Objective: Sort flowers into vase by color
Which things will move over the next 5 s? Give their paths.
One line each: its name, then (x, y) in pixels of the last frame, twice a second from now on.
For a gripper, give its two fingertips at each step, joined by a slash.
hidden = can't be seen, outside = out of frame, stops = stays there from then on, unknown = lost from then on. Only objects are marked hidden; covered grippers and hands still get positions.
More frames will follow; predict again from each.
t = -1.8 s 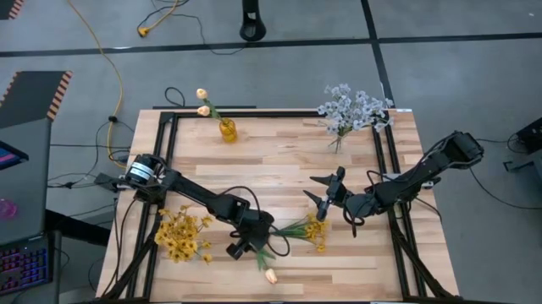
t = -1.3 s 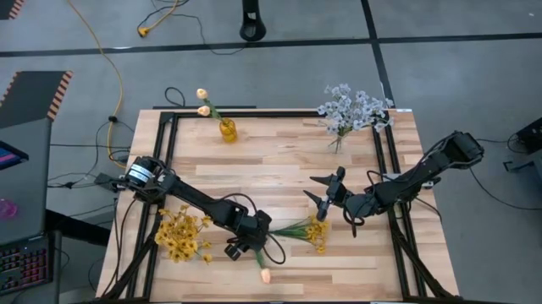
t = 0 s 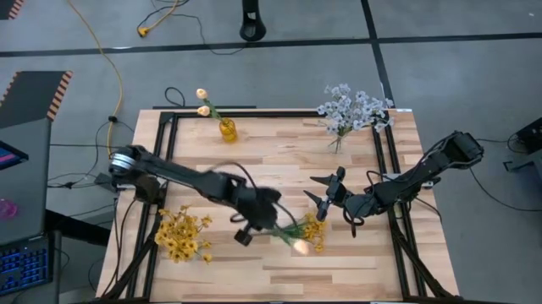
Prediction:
peach tulip: (285, 236) (250, 186) (215, 137) (199, 104) (197, 84) (208, 80) (217, 85) (218, 87) (220, 87) (221, 87) (218, 83)
robot's left gripper: (272, 230)/(272, 230) (256, 176)/(256, 176) (215, 133)/(215, 133) (202, 100)/(202, 100) (201, 82)/(201, 82) (215, 80)/(215, 81) (222, 88)/(222, 89) (223, 90)/(223, 90) (223, 89)/(223, 89) (229, 90)/(229, 90) (221, 84)/(221, 84)
robot's right gripper: (304, 190)/(310, 178) (304, 190)/(310, 178) (304, 190)/(310, 178) (304, 190)/(310, 178) (303, 186)/(310, 174) (303, 178)/(311, 166) stops

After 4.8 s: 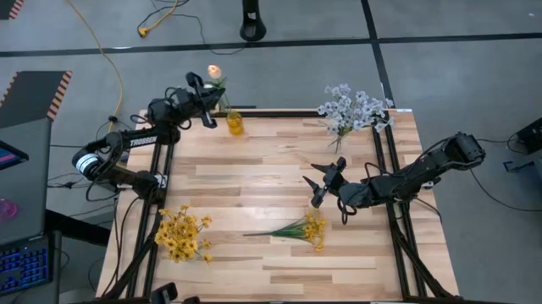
peach tulip: (219, 86) (217, 77) (216, 71) (210, 69) (192, 70) (183, 94) (192, 98) (206, 89) (219, 85) (223, 85) (227, 87)
robot's left gripper: (225, 88)/(225, 88) (218, 75)/(218, 75) (222, 74)/(222, 74) (219, 71)/(219, 71) (200, 72)/(200, 72) (190, 93)/(190, 93) (199, 99)/(199, 99) (211, 91)/(212, 91) (224, 86)/(224, 86) (227, 85)/(227, 85) (230, 88)/(230, 88)

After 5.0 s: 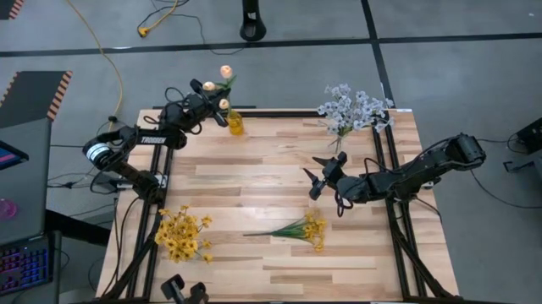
peach tulip: (227, 87) (229, 91) (228, 97) (228, 99) (224, 104) (218, 108) (223, 107) (227, 105) stops
robot's left gripper: (230, 88)/(230, 88) (231, 88)/(232, 90) (230, 86)/(234, 92) (228, 86)/(234, 94) (217, 90)/(224, 100) (209, 93)/(216, 103) (221, 92)/(227, 101) (221, 97)/(227, 106) (207, 98)/(213, 109) (209, 116)/(212, 128) (218, 132)/(218, 145)
robot's right gripper: (303, 168)/(312, 158) (303, 168)/(312, 158) (303, 168)/(312, 158) (303, 168)/(312, 158) (303, 168)/(312, 158) (303, 168)/(312, 158) (303, 168)/(312, 158) (303, 168)/(312, 158) (301, 174)/(308, 163) (292, 200)/(294, 186) (290, 225)/(291, 210)

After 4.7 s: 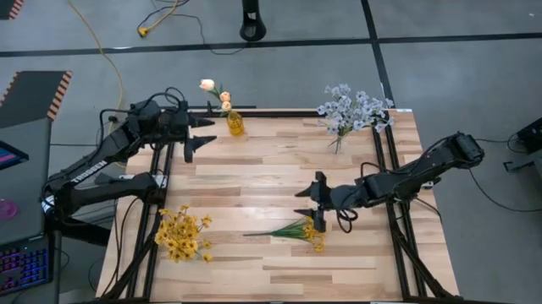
yellow flower bunch with green stem: (299, 231) (299, 231) (299, 231) (299, 231) (296, 228) (285, 210) (265, 182) (252, 171) (246, 167) (242, 164) (242, 162)
robot's left gripper: (214, 123)/(216, 136) (219, 134)/(219, 147) (225, 144)/(224, 158) (234, 153)/(233, 166) (238, 159)/(236, 172) (238, 165)/(236, 177) (237, 167)/(236, 178) (237, 167)/(237, 177) (236, 168)/(236, 177) (240, 170)/(240, 180) (240, 172)/(241, 179)
robot's right gripper: (294, 209)/(295, 195) (286, 233)/(286, 219) (290, 238)/(290, 224) (295, 238)/(295, 225) (296, 233)/(295, 230) (282, 219)/(281, 217) (262, 182)/(261, 181) (247, 172)/(247, 171) (242, 167)/(241, 166) (237, 167)/(236, 166) (237, 166)/(236, 166)

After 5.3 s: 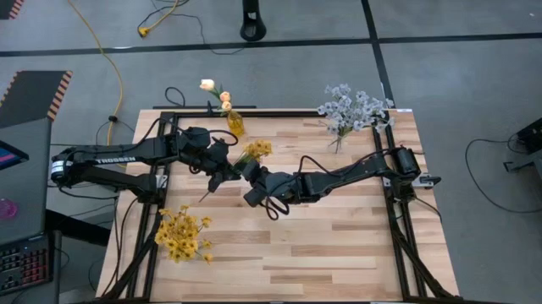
yellow flower bunch with green stem: (242, 161) (221, 146) (199, 130) (183, 125) (174, 127) (175, 133) (171, 139) (166, 148) (161, 170) (157, 185) (150, 208)
robot's left gripper: (240, 174)/(240, 177) (239, 170)/(239, 171) (215, 146)/(215, 146) (178, 138)/(178, 138) (189, 143)/(189, 143) (194, 150)/(194, 150) (190, 156)/(190, 156) (184, 163)/(184, 163) (181, 183)/(181, 183) (176, 199)/(176, 199) (165, 224)/(165, 224)
robot's right gripper: (237, 167)/(236, 165) (237, 171)/(236, 162) (235, 177)/(237, 165) (236, 182)/(240, 170) (237, 185)/(240, 172) (238, 184)/(241, 172) (238, 186)/(241, 173) (240, 187)/(243, 175) (240, 187)/(243, 175) (240, 189)/(243, 176) (239, 193)/(242, 180)

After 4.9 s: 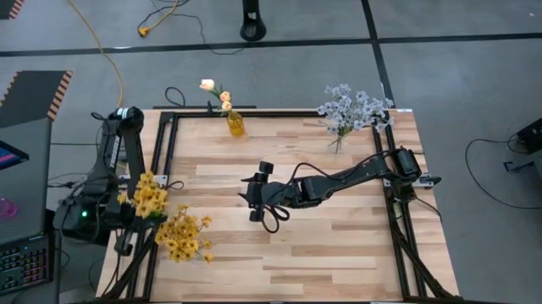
yellow flower bunch with green stem: (150, 203) (152, 227) (163, 228) (168, 229) (173, 232) (175, 242) (169, 247) (173, 240) (175, 237) (175, 238) (175, 244)
vase of yellow flowers: (182, 235) (182, 235) (184, 235) (186, 235) (188, 236) (191, 240) (186, 243) (189, 238) (190, 241) (188, 245) (182, 257)
robot's left gripper: (167, 218)/(167, 218) (169, 237)/(169, 237) (179, 237)/(179, 237) (185, 232)/(185, 232) (189, 239)/(189, 239) (191, 247)/(191, 248) (185, 252)/(185, 252) (187, 246)/(187, 246) (189, 247)/(189, 248) (189, 249)/(189, 250) (189, 248)/(188, 256)

